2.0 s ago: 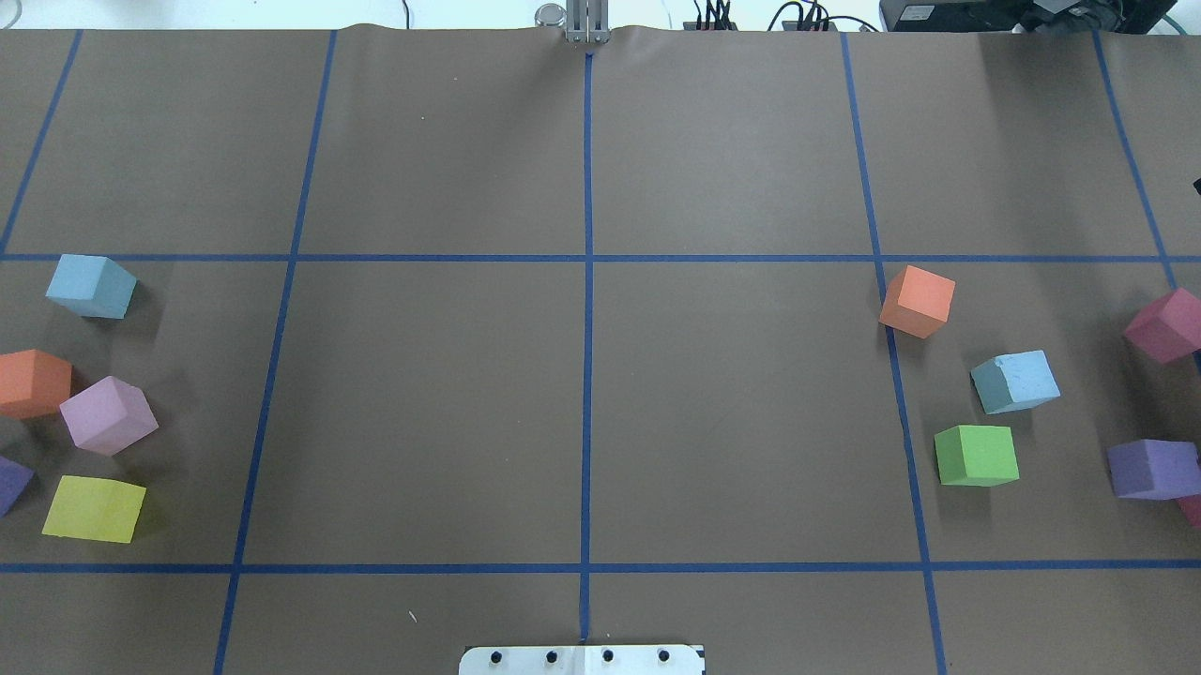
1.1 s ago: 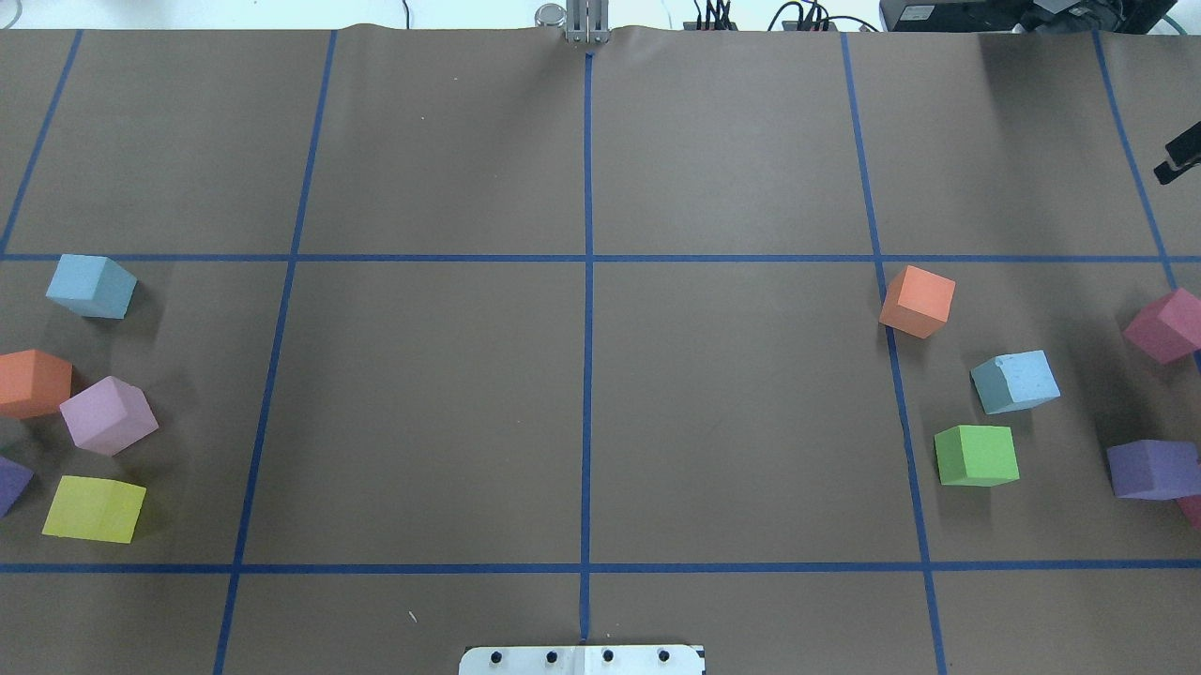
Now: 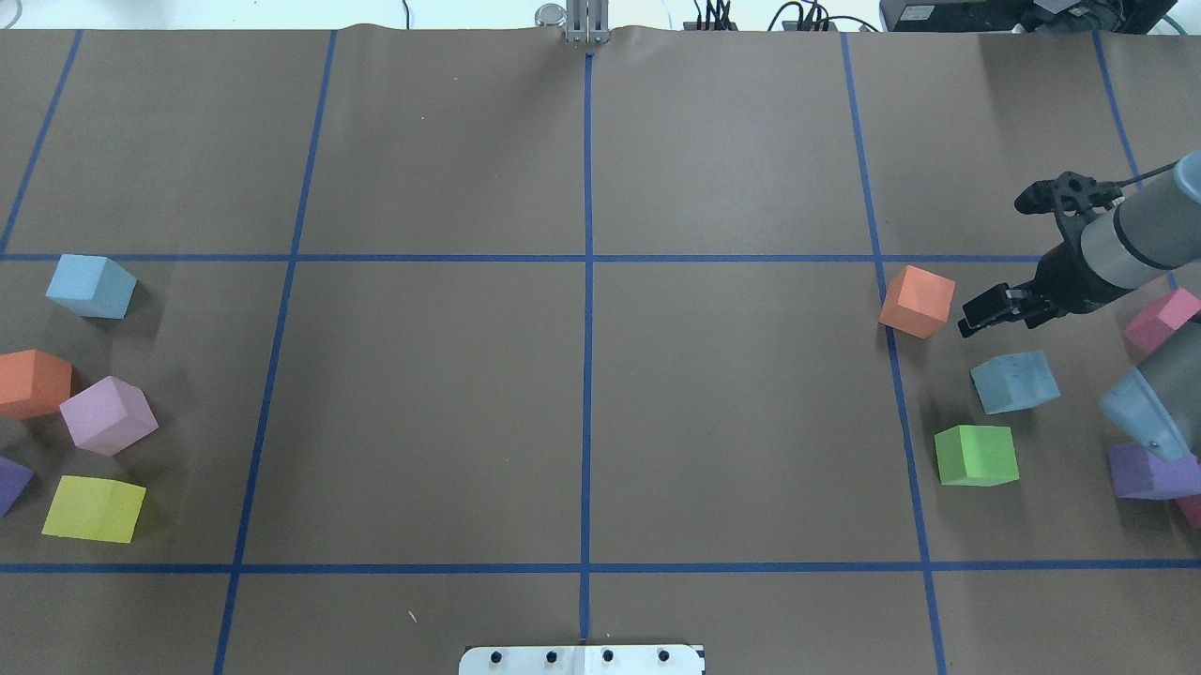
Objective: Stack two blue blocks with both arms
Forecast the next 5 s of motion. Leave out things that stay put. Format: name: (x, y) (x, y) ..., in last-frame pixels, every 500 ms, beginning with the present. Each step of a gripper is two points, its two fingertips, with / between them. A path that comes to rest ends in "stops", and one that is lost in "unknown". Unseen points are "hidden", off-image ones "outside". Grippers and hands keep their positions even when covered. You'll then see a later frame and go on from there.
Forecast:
light blue block: (1015, 383) (1015, 383) (1015, 383) (1015, 383) (1015, 383) (1012, 385) (1007, 377) (997, 350) (902, 307) (763, 317) (634, 332)
robot's left gripper: outside outside outside outside outside outside outside outside outside (8, 203)/(76, 204) (45, 216)/(113, 217)
robot's right gripper: (963, 329)/(1023, 320) (972, 353)/(1032, 342) (977, 365)/(1038, 353) (977, 375)/(1038, 365) (973, 376)/(1034, 366) (981, 379)/(1024, 373) (982, 375)/(1021, 369) (949, 319)/(993, 317) (836, 277)/(887, 277) (687, 322)/(738, 325) (585, 327)/(633, 331)

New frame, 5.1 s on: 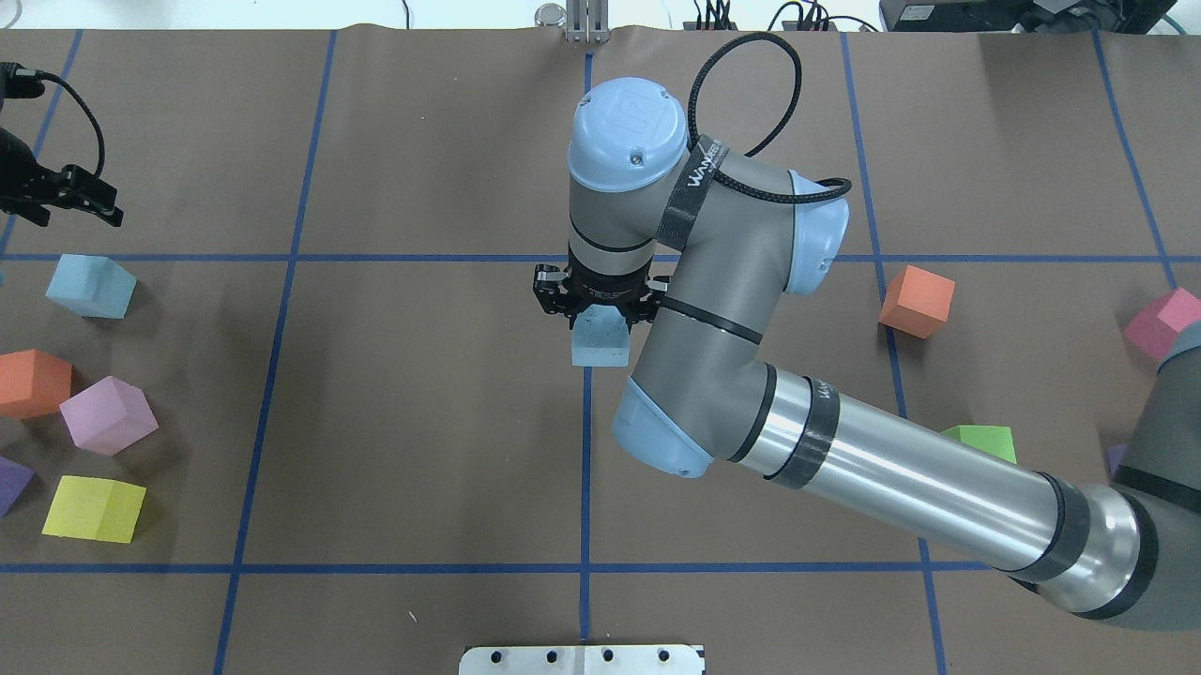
light blue block: (92, 285) (92, 285) (92, 285) (93, 285) (94, 286) (99, 285) (126, 268) (210, 242) (375, 259) (561, 325) (594, 326)
robot's left gripper: (49, 220)/(116, 221) (37, 242)/(104, 244) (52, 255)/(119, 259) (60, 262)/(126, 266) (68, 266)/(128, 271) (89, 267)/(126, 270) (120, 246)/(157, 247) (236, 203)/(281, 199) (437, 281)/(481, 272) (539, 311)/(583, 301) (568, 312)/(610, 303)
robot's right gripper: (577, 326)/(623, 329) (578, 341)/(622, 342) (581, 344)/(623, 345) (577, 342)/(618, 344) (567, 338)/(620, 341) (555, 314)/(625, 321) (624, 269)/(699, 277) (810, 205)/(887, 206) (1002, 143)/(1078, 130) (1104, 131)/(1175, 115) (1156, 135)/outside

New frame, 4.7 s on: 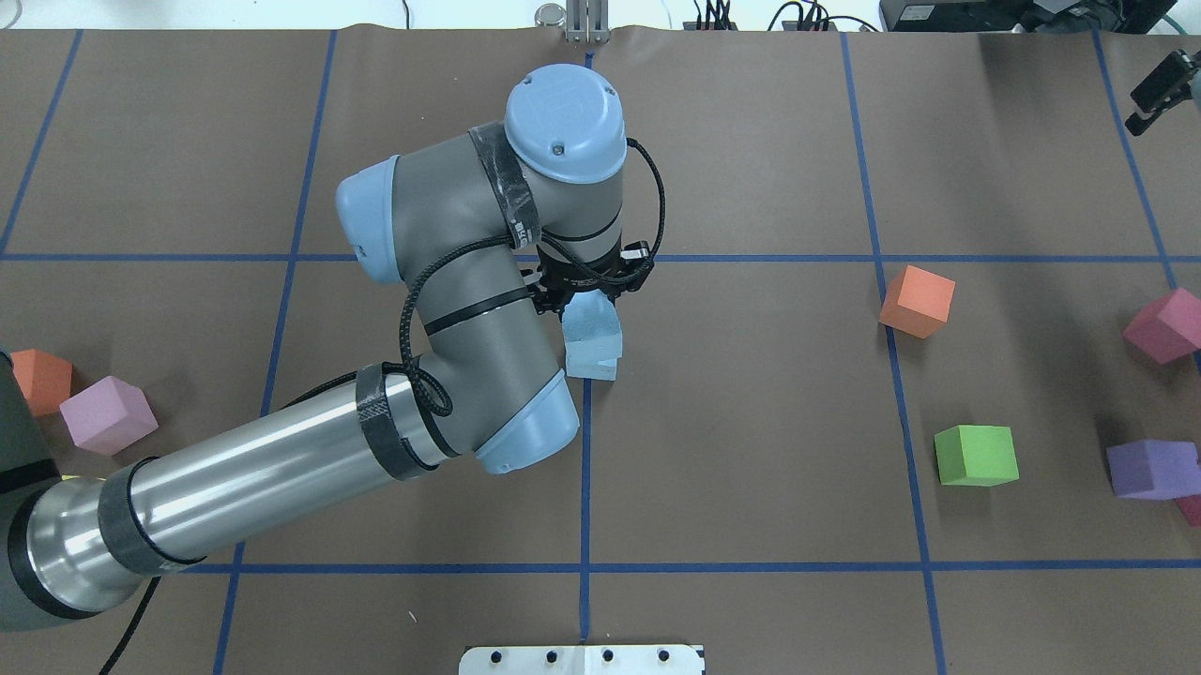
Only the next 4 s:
robot's left gripper: (562, 312)/(604, 302) (568, 311)/(609, 303) (569, 310)/(610, 304) (566, 309)/(612, 303) (527, 279)/(602, 272) (314, 190)/(392, 190) (57, 151)/(133, 164) outside outside
robot's right gripper: (1132, 130)/(1199, 113) (1170, 140)/outside (1177, 148)/outside (1177, 149)/outside (1181, 149)/outside (1187, 150)/outside (1186, 146)/outside stops

